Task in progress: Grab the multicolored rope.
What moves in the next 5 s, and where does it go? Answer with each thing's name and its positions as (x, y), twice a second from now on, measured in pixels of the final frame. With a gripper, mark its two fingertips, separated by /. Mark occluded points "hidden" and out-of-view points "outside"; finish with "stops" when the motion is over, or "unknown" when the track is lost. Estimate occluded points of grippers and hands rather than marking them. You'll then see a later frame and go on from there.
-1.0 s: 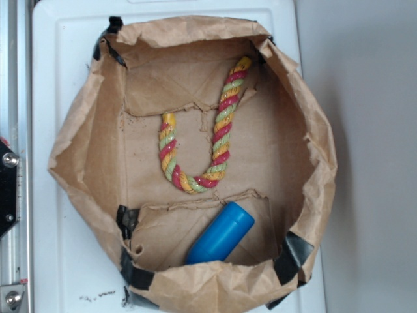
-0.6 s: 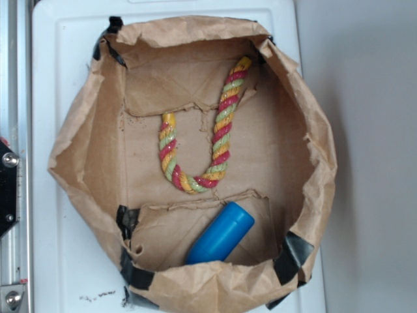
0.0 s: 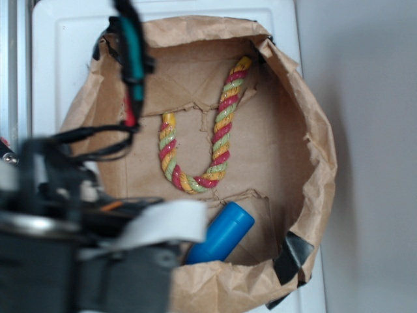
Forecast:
black robot gripper: (72, 218)/(124, 225) (159, 169)/(211, 168) (174, 165)/(226, 160) (189, 161)/(241, 152) (207, 161)/(257, 148) (238, 160)/(284, 139) (232, 141)/(276, 121) (212, 122)/(253, 105) (210, 126)/(248, 110) (207, 128)/(244, 113) (203, 132)/(240, 116)

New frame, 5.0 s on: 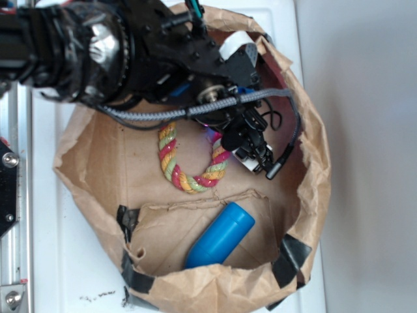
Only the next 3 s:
multicolored twisted rope: (203, 133) (203, 133) (203, 133) (204, 133) (205, 134) (205, 136) (205, 143)
black robot gripper: (203, 132)/(240, 116) (204, 133)/(241, 118) (206, 140)/(242, 129) (207, 139)/(238, 129) (212, 134)/(231, 127) (213, 135)/(232, 128) (216, 139)/(235, 132)

